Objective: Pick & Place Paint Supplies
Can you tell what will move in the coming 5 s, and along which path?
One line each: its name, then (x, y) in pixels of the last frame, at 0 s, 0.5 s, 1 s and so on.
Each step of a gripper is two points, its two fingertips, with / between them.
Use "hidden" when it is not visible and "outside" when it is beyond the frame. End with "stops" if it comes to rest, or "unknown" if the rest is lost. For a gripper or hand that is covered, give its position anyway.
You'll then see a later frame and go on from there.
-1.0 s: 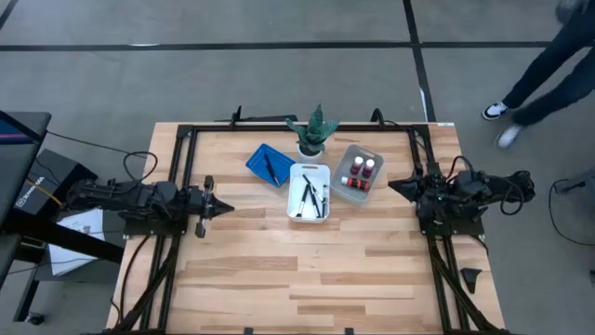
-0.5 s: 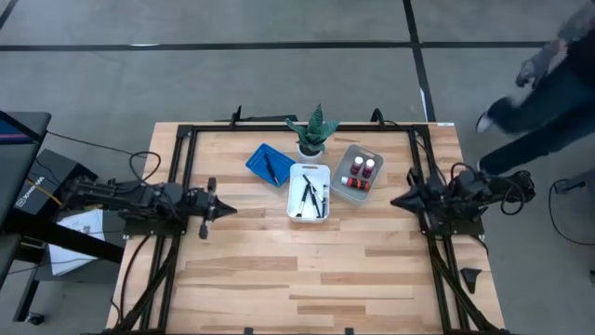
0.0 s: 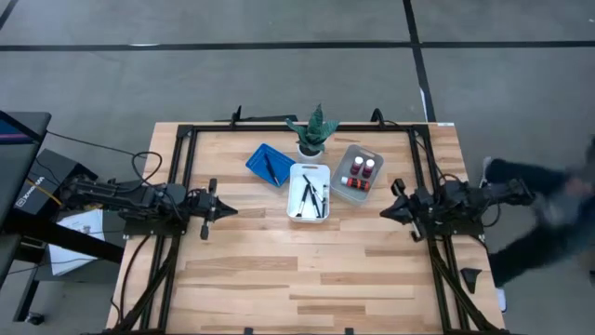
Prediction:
robot's right gripper: (382, 214)/(382, 214) (375, 207)/(375, 207) stops

